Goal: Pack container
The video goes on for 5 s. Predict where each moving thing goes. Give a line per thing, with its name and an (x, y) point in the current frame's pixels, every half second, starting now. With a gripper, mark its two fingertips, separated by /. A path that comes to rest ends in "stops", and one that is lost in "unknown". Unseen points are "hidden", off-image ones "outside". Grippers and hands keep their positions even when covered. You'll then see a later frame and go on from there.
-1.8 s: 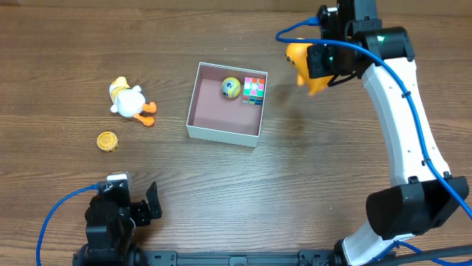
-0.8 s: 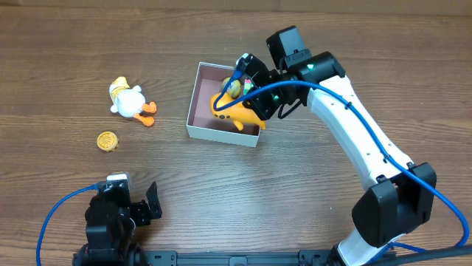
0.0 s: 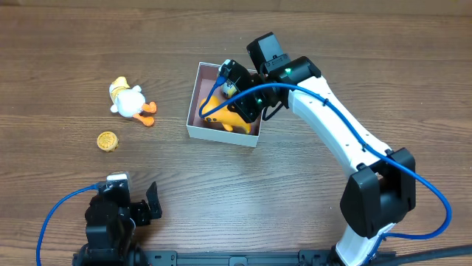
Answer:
orange rubber animal toy: (225, 116) (226, 120) (232, 123) stops
robot's left gripper: (117, 190)/(154, 185) (117, 190)/(154, 185) (117, 190)/(154, 185) (117, 190)/(154, 185) (117, 190)/(154, 185) (117, 190)/(154, 185) (112, 167)/(150, 163) (108, 140)/(141, 139) (107, 96)/(147, 89) (114, 107)/(153, 104) (105, 132)/(142, 125)
robot's right gripper: (231, 109)/(231, 109) (232, 114)/(232, 114) (234, 120)/(234, 120) (227, 127)/(239, 113) (231, 81)/(259, 58) (334, 51)/(372, 61) stops

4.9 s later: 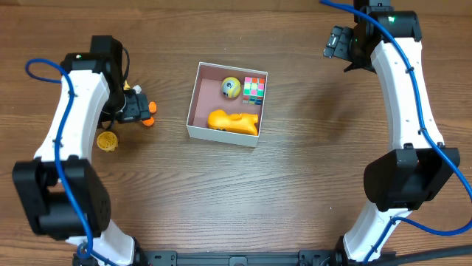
round yellow disc: (108, 141) (109, 141) (110, 141) (111, 141) (111, 137) (111, 132) (111, 129) hidden hidden (219, 86) (212, 87)
robot's left gripper: (104, 128)/(142, 121) (90, 139)/(127, 131) (96, 141)/(131, 135) (102, 145)/(130, 140) (106, 143)/(125, 140) (107, 145)/(125, 142) (99, 107)/(119, 104) (167, 49)/(187, 52) (199, 53)/(217, 55) (215, 81)/(230, 84) (204, 83)/(219, 85)

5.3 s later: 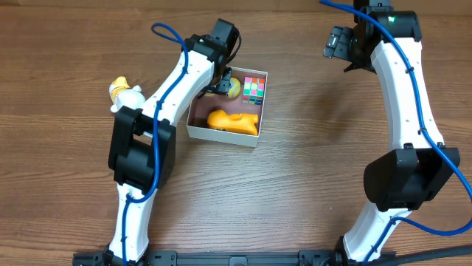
white plush duck: (131, 101) (131, 101) (131, 101) (131, 101) (131, 101) (131, 101) (131, 101) (131, 101) (132, 101) (133, 92) (163, 57)
robot's left gripper: (202, 85)/(217, 87) (203, 85)/(217, 87) (200, 87)/(221, 90) (199, 85)/(223, 89) (201, 58)/(227, 61) (124, 57)/(155, 50) (120, 69)/(151, 64) (119, 94)/(146, 89) (124, 101)/(144, 96) (132, 97)/(135, 96) (155, 43)/(158, 43)

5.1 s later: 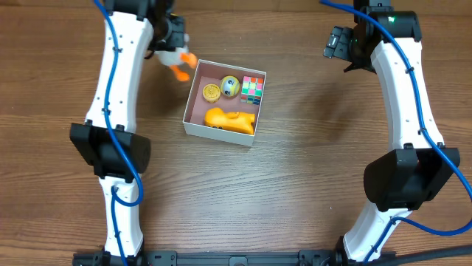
orange rubber animal toy: (229, 120) (229, 120) (229, 120) (229, 120) (229, 121) (229, 122) (228, 125) (226, 130) stops
white plush duck: (171, 49) (221, 75) (216, 79) (230, 77) (234, 82) (229, 94) (225, 103) (221, 107) stops
robot's left gripper: (172, 46)/(176, 47) (215, 68)/(220, 71) (210, 74)/(215, 75) (236, 73)/(240, 71) (230, 81)/(232, 79) (228, 96)/(229, 94) (228, 104)/(229, 102) (219, 121)/(234, 95) (219, 119)/(236, 94) (228, 97)/(249, 70) (220, 88)/(242, 60)

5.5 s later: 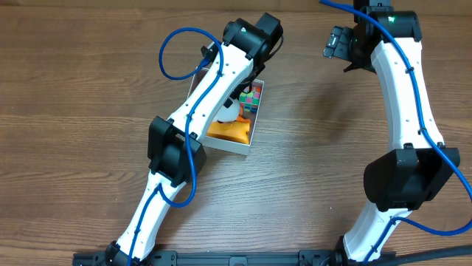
robot's left gripper: (220, 100)/(243, 75) (219, 108)/(241, 86) (220, 106)/(242, 84) (219, 110)/(241, 88) (219, 109)/(242, 88) (226, 99)/(250, 77) (226, 99)/(250, 78) (217, 108)/(241, 88) (218, 103)/(243, 82) (209, 71)/(234, 42) (197, 48)/(229, 20)

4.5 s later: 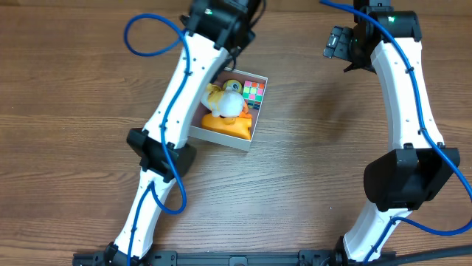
robot's left gripper: (209, 71)/(234, 42) (197, 48)/(229, 20) (210, 50)/(248, 29) (171, 32)/(224, 10) (88, 85)/(129, 49) (111, 142)/(148, 127) (118, 169)/(154, 162) (121, 184)/(156, 177) stops
robot's right gripper: (335, 51)/(372, 63) (335, 51)/(372, 63) (335, 51)/(372, 63) (335, 51)/(372, 63) (335, 51)/(372, 63) (335, 51)/(372, 63) (335, 51)/(372, 63) (335, 51)/(372, 63) (335, 51)/(372, 63) (334, 51)/(371, 63) (356, 37)/(399, 54)

